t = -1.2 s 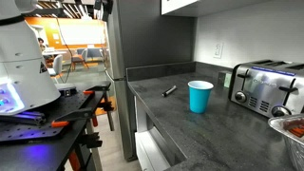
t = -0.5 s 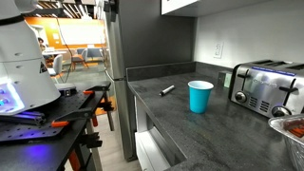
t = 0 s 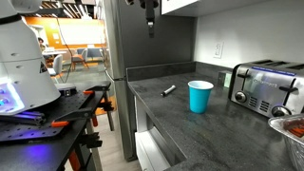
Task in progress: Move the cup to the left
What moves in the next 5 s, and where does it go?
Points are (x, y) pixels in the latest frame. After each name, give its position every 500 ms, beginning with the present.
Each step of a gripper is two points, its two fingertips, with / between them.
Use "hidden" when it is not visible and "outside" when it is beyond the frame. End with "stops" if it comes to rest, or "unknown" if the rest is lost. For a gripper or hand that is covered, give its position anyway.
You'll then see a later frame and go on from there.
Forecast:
blue cup: (199, 96) (199, 96) (199, 96) (199, 96) (199, 96) (197, 95) (196, 92) (191, 88) (186, 83) stops
gripper: (152, 34)/(152, 37) (180, 57)/(175, 57) (193, 72)/(186, 70) (194, 81)/(189, 77) (196, 87)/(192, 84) (193, 89)/(193, 89) (192, 86)/(192, 85) (183, 80)/(183, 80) (180, 78)/(180, 78) (180, 79)/(180, 79) (183, 78)/(177, 79)

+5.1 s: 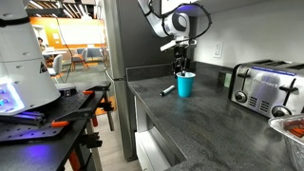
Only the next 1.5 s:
gripper: (183, 78)/(177, 78) (188, 69)/(178, 71) (184, 57)/(173, 60) (175, 42)/(166, 45)

